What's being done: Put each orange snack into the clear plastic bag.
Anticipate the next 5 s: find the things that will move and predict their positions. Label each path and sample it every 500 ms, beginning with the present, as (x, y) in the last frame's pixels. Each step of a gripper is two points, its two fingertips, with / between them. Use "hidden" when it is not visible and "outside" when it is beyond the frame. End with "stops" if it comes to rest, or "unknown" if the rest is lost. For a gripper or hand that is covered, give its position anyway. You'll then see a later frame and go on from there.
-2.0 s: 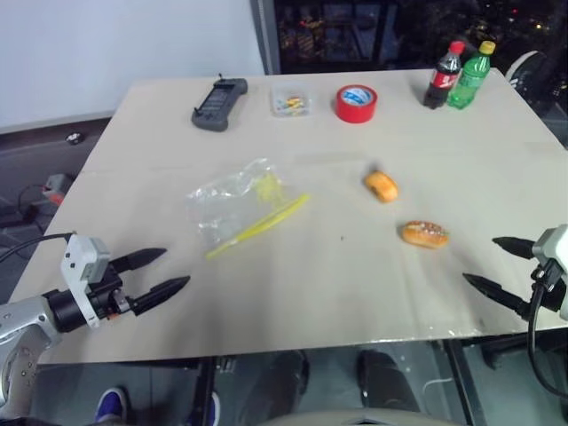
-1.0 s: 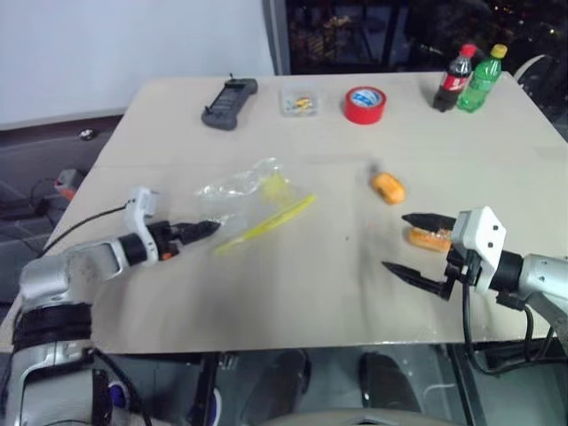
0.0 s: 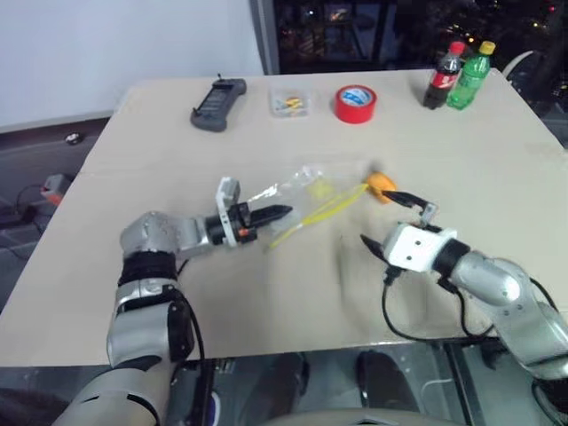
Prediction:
clear plastic bag with yellow zipper: (304, 203) (300, 200) (300, 174) (300, 149) (288, 153) (293, 156) (306, 163) (311, 167) (307, 169) (296, 182) (280, 176)
orange bun with sesame topping: (423, 234) (421, 233) (419, 233) (417, 233) (413, 232) (413, 231) (409, 230) hidden hidden (408, 228) (411, 230)
plain orange bun: (381, 186) (378, 185) (375, 185) (372, 185) (367, 185) (367, 185) hidden hidden (370, 183) (365, 183) hidden
left gripper: (289, 210)/(293, 209) (290, 209)/(294, 207) (277, 192)/(288, 203) (264, 176)/(281, 199) (283, 179)/(294, 195) (279, 170)/(283, 175) (276, 161)/(280, 165) (280, 164)/(283, 169) (291, 183)/(294, 188) (280, 193)/(283, 199) (257, 195)/(262, 200)
right gripper: (360, 234)/(382, 193) (325, 218)/(331, 185) (330, 183)/(335, 163) (335, 148)/(338, 142) (323, 146)/(327, 140) (325, 147)/(328, 142) (331, 163)/(335, 158) (312, 164)/(317, 160) (318, 185)/(321, 178) (311, 199)/(315, 189) (322, 203)/(340, 164)

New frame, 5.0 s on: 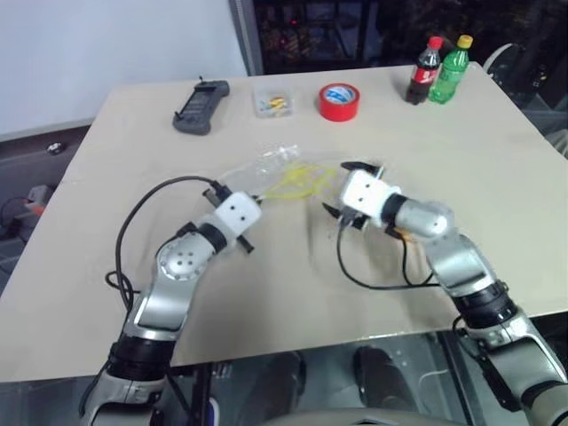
clear plastic bag with yellow zipper: (280, 176) (284, 174) (290, 179) (296, 184) (293, 182) (299, 183) (296, 181) (290, 180) (285, 180) (275, 182) (264, 185)
orange bun with sesame topping: (411, 230) (417, 232) (388, 217) (333, 192) (334, 197) (333, 194) (321, 191) (311, 188) (303, 187) (293, 190) (284, 193)
plain orange bun: hidden (373, 185) (372, 184) (373, 184) (371, 184) (370, 184) (367, 183) (365, 183) (362, 184) (348, 188) (334, 193)
left gripper: (257, 195)/(262, 200) (263, 190)/(267, 194) (268, 198)/(272, 202) (274, 201)/(278, 206) (275, 201)/(280, 206) (281, 201)/(286, 205) (278, 198)/(283, 202) (269, 194)/(274, 198) (261, 192)/(266, 194) (248, 196)/(254, 199) (236, 201)/(241, 203)
right gripper: (322, 203)/(340, 164) (402, 242)/(422, 209) (384, 229)/(395, 206) (335, 206)/(342, 192) (337, 209)/(344, 195) (337, 207)/(344, 193) (345, 200)/(350, 184) (358, 193)/(362, 175) (368, 187)/(371, 171) (352, 193)/(352, 180) (335, 198)/(333, 188)

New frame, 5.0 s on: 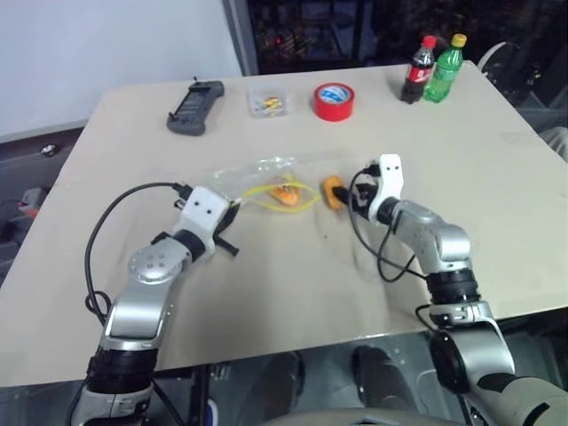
clear plastic bag with yellow zipper: (264, 185) (264, 186) (263, 190) (262, 193) (249, 202) (251, 199) (249, 202) (254, 201) (309, 167) (325, 181) (323, 193)
orange bun with sesame topping: (284, 193) (283, 193) (283, 194) (283, 194) (264, 202) (259, 201) (251, 195) (254, 194) (311, 168) (326, 181) (327, 200)
plain orange bun: (334, 193) (322, 194) (299, 200) (277, 206) (251, 201) (248, 197) (262, 204) (271, 199) (329, 166) (344, 184) (346, 200)
left gripper: (236, 201)/(241, 203) (240, 205)/(245, 208) (248, 212)/(253, 215) (257, 218)/(262, 222) (256, 225)/(261, 228) (243, 212)/(248, 216) (241, 213)/(247, 217) (244, 209)/(249, 212) (284, 151)/(289, 157) (297, 179)/(299, 185) (298, 191)/(300, 197)
right gripper: (335, 198)/(333, 188) (323, 201)/(321, 192) (301, 205)/(303, 196) (279, 209)/(285, 201) (263, 214)/(269, 187) (311, 210)/(320, 189) (284, 206)/(289, 184) (296, 190)/(296, 184) (356, 138)/(356, 130) (347, 175)/(349, 160) (308, 209)/(311, 183)

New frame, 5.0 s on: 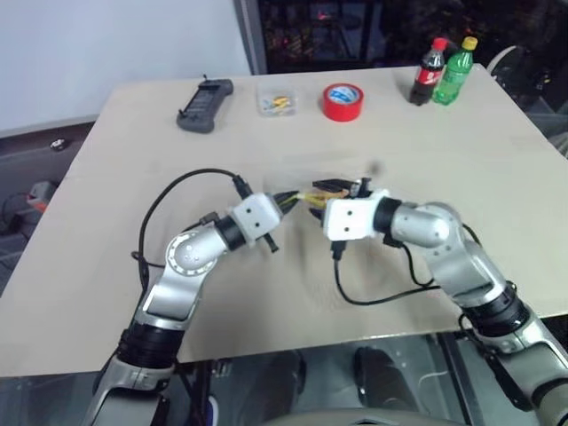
orange bun with sesame topping: (327, 200) (326, 202) (326, 202) (325, 202) (324, 202) (324, 202) (322, 201) (320, 201) (320, 200) (320, 200) (318, 187)
plain orange bun: (346, 200) hidden hidden hidden hidden hidden hidden hidden hidden hidden (337, 191)
left gripper: (298, 191)/(300, 197) (297, 191)/(299, 197) (296, 191)/(297, 197) (295, 192)/(297, 198) (294, 193)/(296, 199) (294, 193)/(296, 200) (291, 193)/(292, 200) (290, 191)/(291, 198) (290, 191)/(291, 198) (289, 191)/(291, 197) (279, 179)/(282, 184)
right gripper: (308, 209)/(311, 183) (296, 203)/(296, 188) (295, 201)/(296, 191) (294, 201)/(295, 193) (293, 201)/(295, 195) (292, 209)/(294, 192) (292, 209)/(295, 187) (287, 206)/(289, 192) (289, 203)/(290, 190) (290, 200)/(291, 191) (364, 177)/(365, 172)

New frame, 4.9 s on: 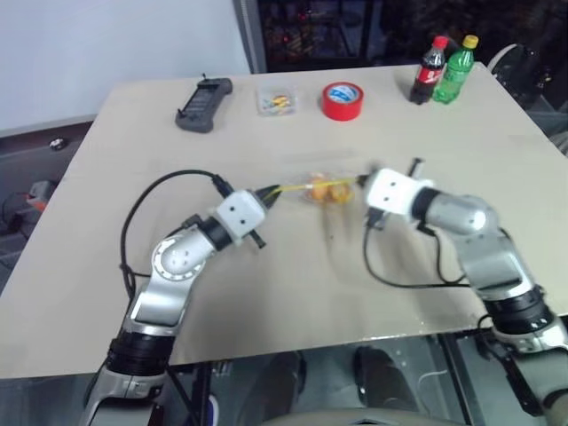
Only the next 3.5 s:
clear plastic bag with yellow zipper: (316, 187) (319, 181) (319, 185) (318, 186) (319, 183) (331, 173) (346, 173) (340, 190)
orange bun with sesame topping: (319, 187) (317, 185) (318, 191) (318, 192) (319, 189) (323, 178) (345, 170) (344, 179)
plain orange bun: (338, 190) (334, 194) (334, 201) (335, 202) (336, 197) (342, 180) (363, 172) (363, 178)
left gripper: (280, 185)/(282, 190) (278, 157)/(281, 162) (285, 160)/(288, 165) (286, 165)/(290, 170) (287, 163)/(290, 168) (292, 148)/(295, 153) (304, 160)/(306, 166) (264, 208)/(279, 237)
right gripper: (357, 182)/(358, 177) (393, 159)/(396, 153) (307, 172)/(315, 155) (306, 182)/(312, 169) (319, 175)/(322, 169) (372, 163)/(375, 158) (397, 168)/(400, 162) (428, 222)/(453, 192)

